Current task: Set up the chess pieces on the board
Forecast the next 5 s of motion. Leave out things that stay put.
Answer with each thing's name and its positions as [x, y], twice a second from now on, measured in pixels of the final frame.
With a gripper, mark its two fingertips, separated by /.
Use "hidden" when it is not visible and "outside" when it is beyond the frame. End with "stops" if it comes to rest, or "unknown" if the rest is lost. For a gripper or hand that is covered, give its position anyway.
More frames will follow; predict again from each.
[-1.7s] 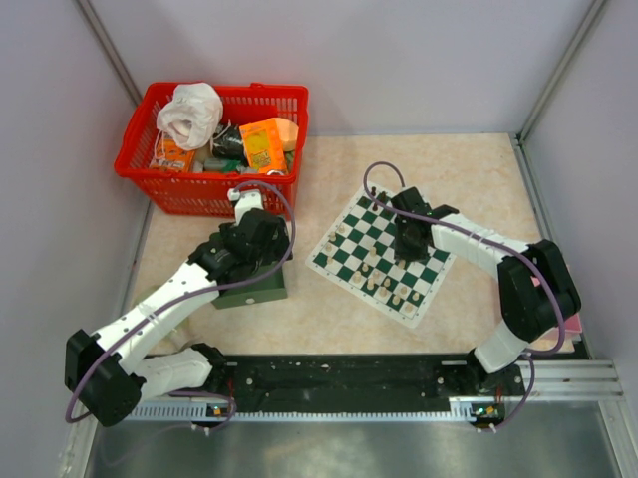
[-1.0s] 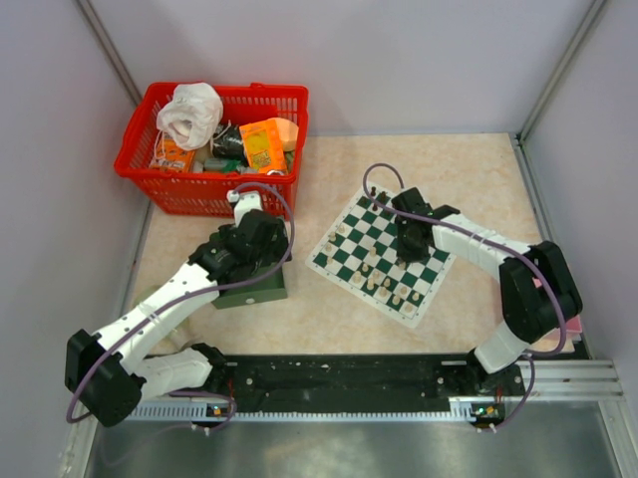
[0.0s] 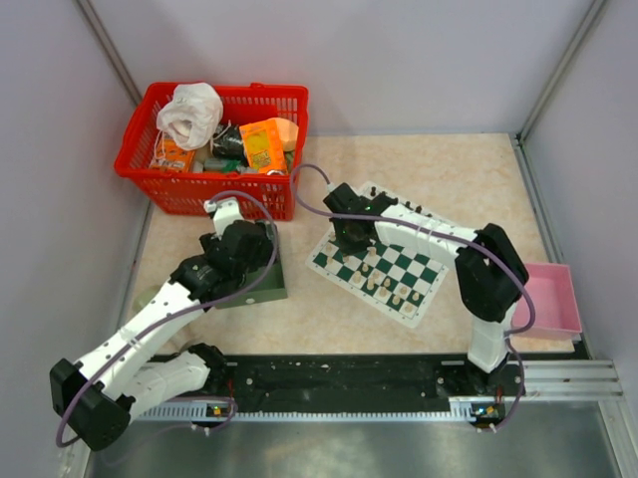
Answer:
robot's right gripper: [345, 254]/[347, 253] [341, 261]/[343, 260] [342, 264]/[345, 263] [342, 266]/[345, 265] [344, 267]/[346, 267] [342, 268]/[348, 266] [339, 260]/[348, 258] [357, 243]/[373, 241] [345, 244]/[361, 241] [327, 256]/[339, 253] [324, 255]/[333, 252]

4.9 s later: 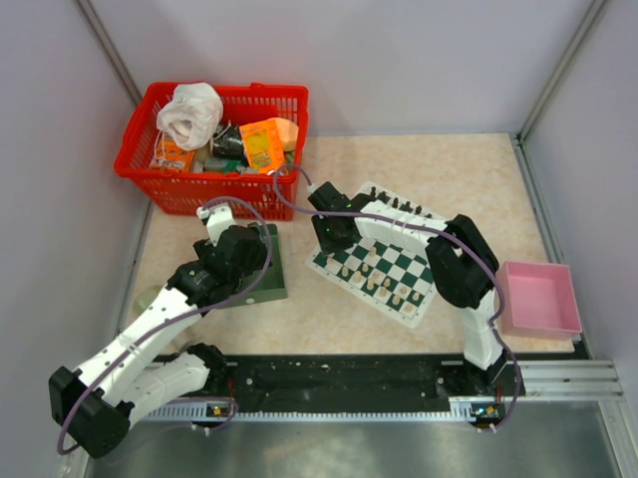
white chess pawn: [330, 259] [330, 259] [330, 259] [330, 259] [330, 259] [330, 259] [330, 259] [334, 259] [344, 260] [351, 262] [354, 262]
robot's right gripper: [325, 254]/[333, 252] [323, 256]/[331, 253] [324, 256]/[330, 254] [325, 256]/[330, 255] [325, 256]/[330, 254] [325, 258]/[331, 256] [326, 260]/[330, 258] [330, 260]/[333, 259] [339, 255]/[342, 254] [350, 257]/[353, 256] [353, 260]/[356, 259]

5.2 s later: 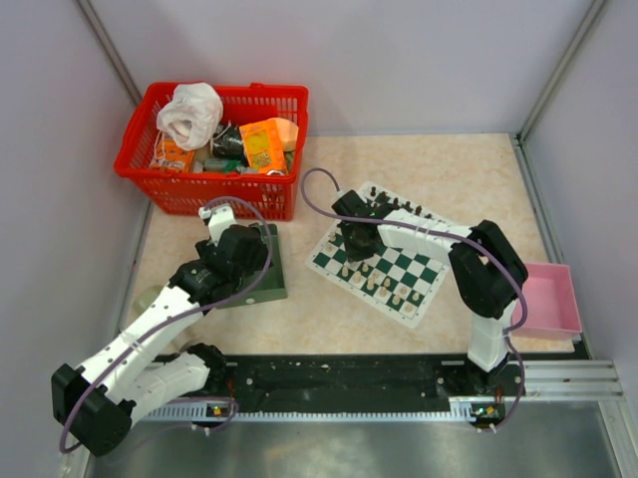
white chess knight: hidden hidden [373, 251] [373, 251] [373, 251] [373, 251] hidden hidden hidden [333, 260] [333, 264]
robot's right gripper: [352, 259]/[356, 258] [352, 254]/[360, 253] [364, 237]/[379, 235] [367, 248]/[380, 247] [370, 249]/[377, 248] [372, 249]/[376, 248] [354, 235]/[357, 234] [328, 249]/[331, 248] [330, 256]/[333, 255] [330, 260]/[334, 259] [330, 262]/[335, 260]

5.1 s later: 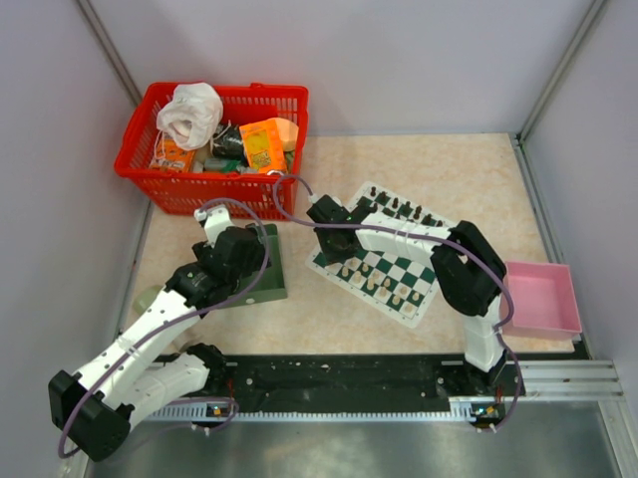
robot's right gripper: [329, 262]/[335, 260] [322, 250]/[334, 247] [329, 236]/[341, 233] [327, 236]/[337, 234] [326, 233]/[335, 232] [329, 233]/[335, 232] [330, 235]/[336, 233] [331, 233]/[334, 233] [329, 223]/[332, 223] [320, 245]/[323, 244] [318, 249]/[321, 248]

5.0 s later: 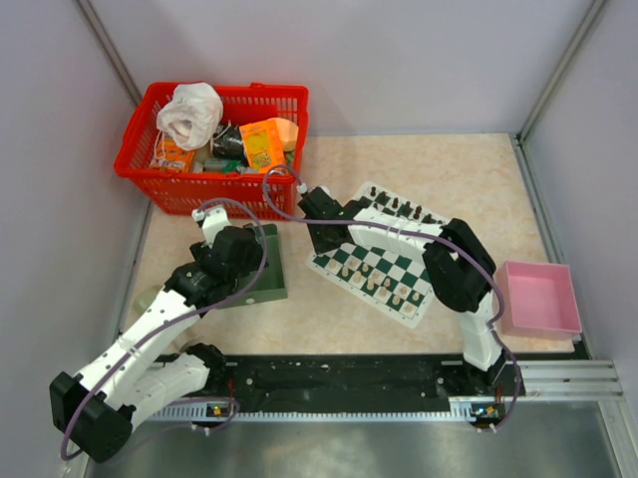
robot's right gripper: [318, 250]/[321, 248] [317, 250]/[320, 249] [318, 251]/[321, 250] [319, 253]/[322, 252] [320, 255]/[323, 254] [318, 256]/[324, 254] [317, 245]/[326, 243] [336, 220]/[346, 219] [337, 225]/[345, 224] stops

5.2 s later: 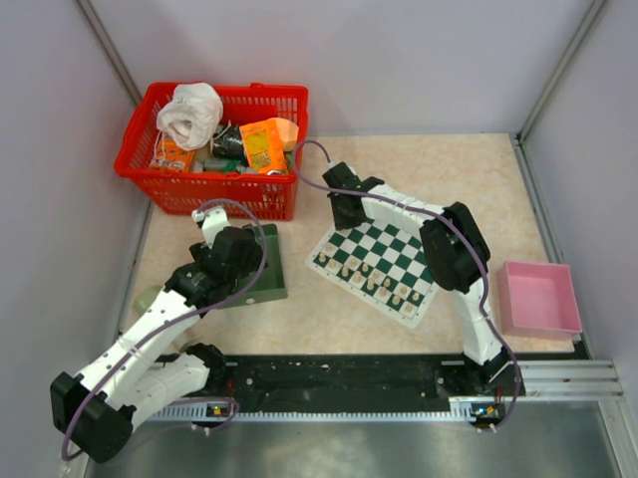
white chess pawn: [341, 228] [347, 232] [344, 241] [341, 249] stops
robot's left gripper: [223, 266]/[257, 253] [223, 266]/[257, 253] [224, 266]/[258, 254] [224, 266]/[259, 254] [225, 266]/[259, 254] [226, 266]/[260, 254] [226, 266]/[260, 254] [226, 266]/[260, 254] [224, 266]/[258, 252] [234, 261]/[267, 247] [239, 255]/[272, 241]
robot's right gripper: [341, 228]/[345, 227] [345, 229]/[348, 229] [343, 240]/[346, 239] [340, 250]/[343, 249] [340, 251]/[342, 250] [338, 253]/[342, 252] [337, 253]/[344, 251] [337, 236]/[346, 234] [397, 220]/[431, 222] [451, 226]/[487, 239] [449, 227]/[485, 236]

